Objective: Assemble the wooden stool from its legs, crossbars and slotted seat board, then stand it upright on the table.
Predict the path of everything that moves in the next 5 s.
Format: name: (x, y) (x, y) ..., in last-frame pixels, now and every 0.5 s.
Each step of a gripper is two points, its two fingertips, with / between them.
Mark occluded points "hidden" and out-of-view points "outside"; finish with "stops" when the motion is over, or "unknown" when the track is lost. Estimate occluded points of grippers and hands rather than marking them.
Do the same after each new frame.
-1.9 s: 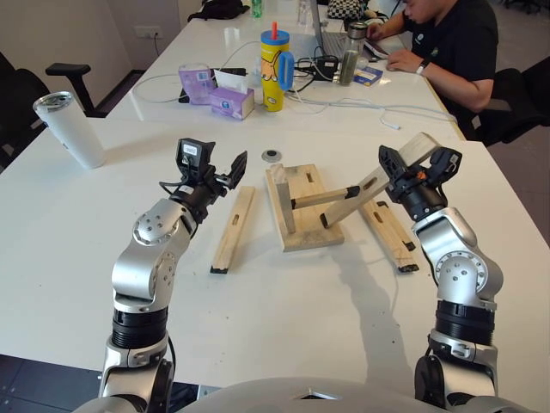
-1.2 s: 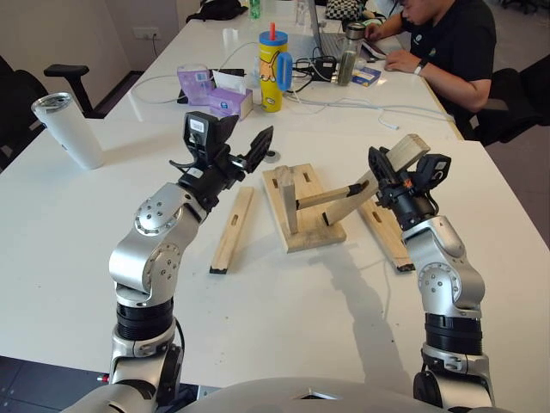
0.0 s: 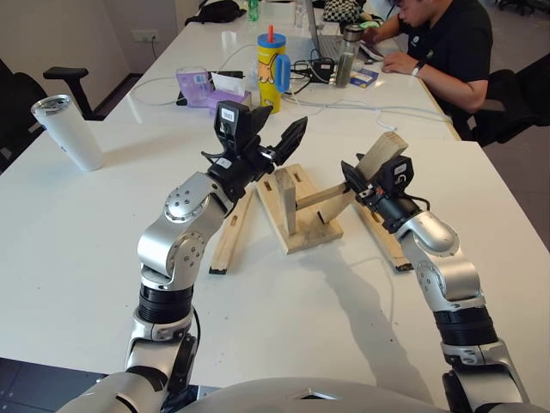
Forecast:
slotted wooden seat board: (299, 208) (298, 208) (296, 210) (288, 210) (277, 208) stops
wooden stool leg: (287, 201) (287, 201) (292, 205) (285, 205) (268, 203) (268, 202) (267, 201) (265, 201) (263, 202) (261, 203) (255, 201)
wooden stool leg: (363, 178) (363, 177) (364, 176) (353, 173) (336, 171) (335, 173) (335, 173) (335, 174) (336, 177) (336, 180) (330, 182)
short wooden crossbar with black ends: (323, 195) (323, 195) (326, 196) (316, 195) (299, 194) (299, 194) (298, 194) (298, 194) (297, 196) (296, 199) (291, 199)
wooden stool leg: (232, 231) (232, 231) (229, 233) (224, 234) stops
left gripper: (272, 106)/(307, 117) (267, 102)/(302, 112) (269, 96)/(305, 106) (265, 93)/(302, 105) (263, 118)/(296, 133) (274, 152)/(298, 168) (275, 152)/(294, 165) (273, 152)/(291, 164) (268, 152)/(287, 164) (265, 152)/(284, 163) (257, 147)/(280, 159)
right gripper: (342, 161)/(358, 154) (335, 161)/(358, 151) (335, 160)/(358, 153) (323, 159)/(347, 152) (307, 157)/(331, 151) (307, 159)/(330, 153) (307, 161)/(334, 152) (319, 149)/(350, 142) (325, 109)/(343, 106) (325, 90)/(342, 89) (314, 96)/(339, 94)

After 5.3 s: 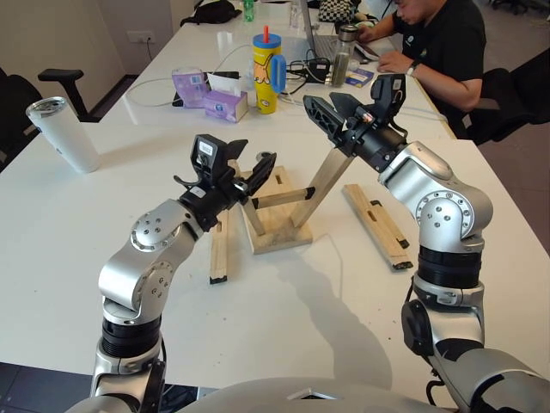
slotted wooden seat board: (274, 209) (269, 203) (267, 205) (267, 205) (273, 209) (286, 221) (297, 233) (298, 243) (302, 238) (306, 233) (308, 231)
wooden stool leg: (247, 199) (242, 183) (226, 188) (226, 188) (231, 182) (245, 167) (259, 156) (280, 160) (300, 156) (321, 151) (331, 149)
wooden stool leg: (323, 182) (321, 183) (308, 187) (308, 187) (297, 192) (269, 204) (246, 212) (242, 201) (251, 184) (260, 166) (265, 158)
short wooden crossbar with black ends: (284, 198) (279, 192) (266, 195) (266, 195) (264, 194) (259, 191) (257, 188) (266, 184) (279, 174) (292, 165) (299, 160)
left gripper: (247, 140)/(276, 153) (217, 58)/(253, 59) (195, 102)/(225, 102) (195, 180)/(218, 191) (204, 218)/(220, 235) (227, 194)/(237, 210) (239, 179)/(245, 195) (216, 195)/(226, 215) (236, 197)/(247, 217) (257, 200)/(269, 219) (256, 191)/(270, 210)
right gripper: (304, 96)/(330, 93) (308, 98)/(334, 96) (328, 61)/(338, 57) (312, 118)/(331, 108) (295, 162)/(316, 146) (275, 187)/(290, 165) (264, 204)/(275, 178) (288, 193)/(303, 171) (302, 203)/(316, 180) (316, 212)/(328, 188) (347, 197)/(363, 175)

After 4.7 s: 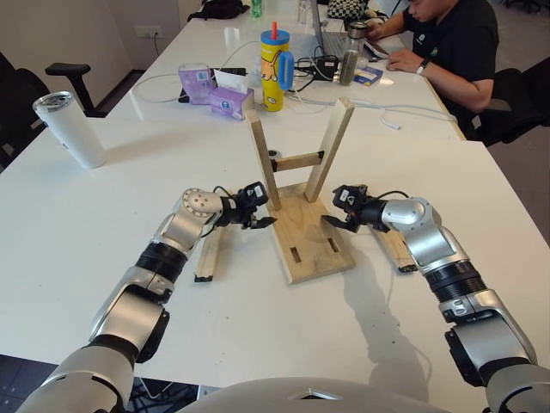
short wooden crossbar with black ends: (395, 225) (395, 225) (395, 225) (395, 224) (396, 182) (365, 133) (301, 119) (288, 144) (284, 148) (240, 167) (207, 194)
left gripper: (266, 200)/(278, 219) (250, 184)/(265, 203) (216, 188)/(238, 198) (217, 191)/(239, 200) (224, 185)/(247, 193) (238, 163)/(261, 166) (261, 132)/(282, 129) (257, 114)/(278, 118) (253, 110)/(272, 116) (214, 135)/(229, 141) (185, 166)/(198, 172)
right gripper: (321, 216)/(333, 192) (363, 184)/(383, 164) (394, 229)/(412, 214) (389, 228)/(405, 217) (391, 188)/(405, 179) (361, 143)/(376, 133) (300, 136)/(313, 120) (281, 155)/(293, 137) (276, 158)/(289, 138) (296, 146)/(311, 128) (309, 161)/(324, 148)

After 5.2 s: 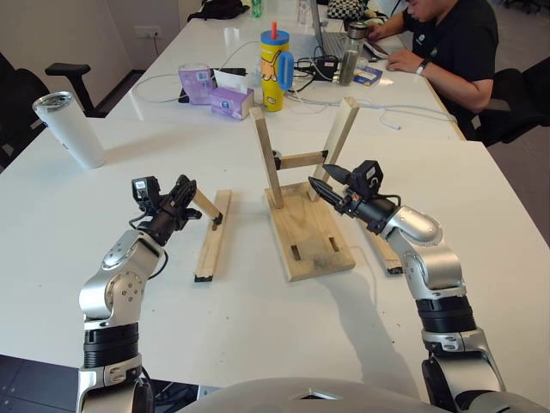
wooden stool leg: (213, 235) (213, 235) (213, 235) (212, 234) (210, 234) (209, 233) (209, 233) (209, 233) (209, 233) (211, 228) (214, 215)
short wooden crossbar with black ends: (203, 202) (200, 203) (200, 206) (201, 206) (202, 205) (202, 205) (202, 205) (202, 205) (203, 204) (205, 200) (207, 191)
left gripper: (183, 176)/(195, 182) (179, 176)/(191, 182) (180, 179)/(193, 184) (181, 176)/(196, 179) (182, 173)/(199, 175) (187, 164)/(204, 165) (196, 147)/(213, 149) (99, 34)/(124, 32) (179, 219)/(202, 225) (196, 226)/(223, 234) (199, 220)/(223, 226)
right gripper: (308, 177)/(322, 165) (307, 180)/(321, 168) (306, 182)/(319, 170) (305, 184)/(319, 173) (305, 186)/(318, 175) (305, 187)/(318, 176) (306, 185)/(320, 174) (307, 182)/(321, 172) (309, 183)/(322, 172) (303, 184)/(316, 174) (292, 183)/(304, 176)

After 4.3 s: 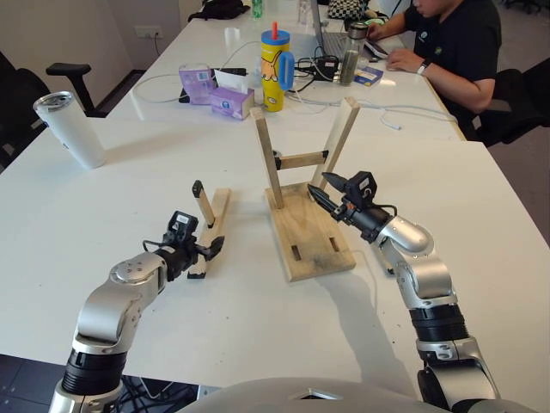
wooden stool leg: (266, 157) (266, 157) (266, 157) (268, 159) (273, 166) (271, 167) stops
wooden stool leg: (210, 233) (213, 220) (216, 207) (223, 192) (230, 183) (222, 186) (226, 172) (252, 155) (272, 168) (275, 172) (284, 170)
short wooden crossbar with black ends: (204, 204) (206, 195) (208, 186) (211, 175) (211, 166) (197, 170) (194, 156) (217, 140) (242, 154) (247, 160) (266, 151)
left gripper: (195, 228)/(223, 237) (198, 222)/(223, 229) (201, 216)/(222, 221) (205, 207)/(225, 212) (209, 197)/(231, 206) (200, 201)/(222, 211) (199, 189)/(224, 200) (222, 173)/(246, 187) (240, 182)/(262, 199) (241, 184)/(263, 202) (233, 189)/(259, 211)
right gripper: (308, 184)/(321, 173) (297, 184)/(309, 175) (286, 183)/(296, 177) (275, 177)/(285, 174) (268, 163)/(279, 160) (263, 166)/(274, 163) (270, 153)/(277, 159) (286, 120)/(290, 139) (279, 123)/(287, 136) (278, 131)/(286, 140) (297, 128)/(305, 138)

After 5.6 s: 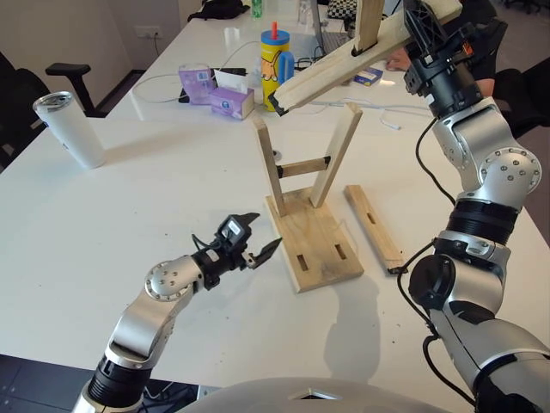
slotted wooden seat board: (312, 237) (312, 237) (302, 229) (291, 216) (287, 204) (288, 201) (292, 197) (295, 193) stops
wooden stool leg: (336, 155) (336, 155) (325, 149) (314, 139) (310, 130) (311, 128) (314, 124) (316, 120) stops
wooden stool leg: (269, 166) (269, 166) (260, 159) (251, 146) (249, 136) (251, 133) (255, 130) (259, 126) stops
short wooden crossbar with black ends: (303, 167) (303, 167) (293, 160) (283, 149) (280, 139) (281, 136) (285, 133) (288, 129) stops
wooden stool leg: (363, 53) (357, 64) (348, 88) (346, 129) (354, 168) (356, 175) (354, 172) (351, 169) stops
short wooden crossbar with black ends: (370, 13) (359, 24) (340, 57) (325, 111) (325, 161) (326, 169) (319, 172) (313, 175) stops
left gripper: (260, 214)/(282, 238) (290, 248)/(309, 274) (284, 248)/(301, 277) (269, 236)/(285, 261) (261, 220)/(280, 241) (257, 209)/(278, 231) (255, 204)/(276, 226) (252, 200)/(274, 222) (249, 198)/(271, 218) (244, 196)/(266, 214) (238, 194)/(262, 211)
right gripper: (407, 0)/(418, 3) (394, 13)/(403, 22) (377, 40)/(386, 49) (364, 86)/(373, 94) (365, 132)/(373, 137) (375, 122)/(387, 125) (391, 72)/(409, 76) (407, 23)/(431, 28) (429, 55)/(454, 59) (394, 128)/(417, 128) (359, 201)/(380, 196)

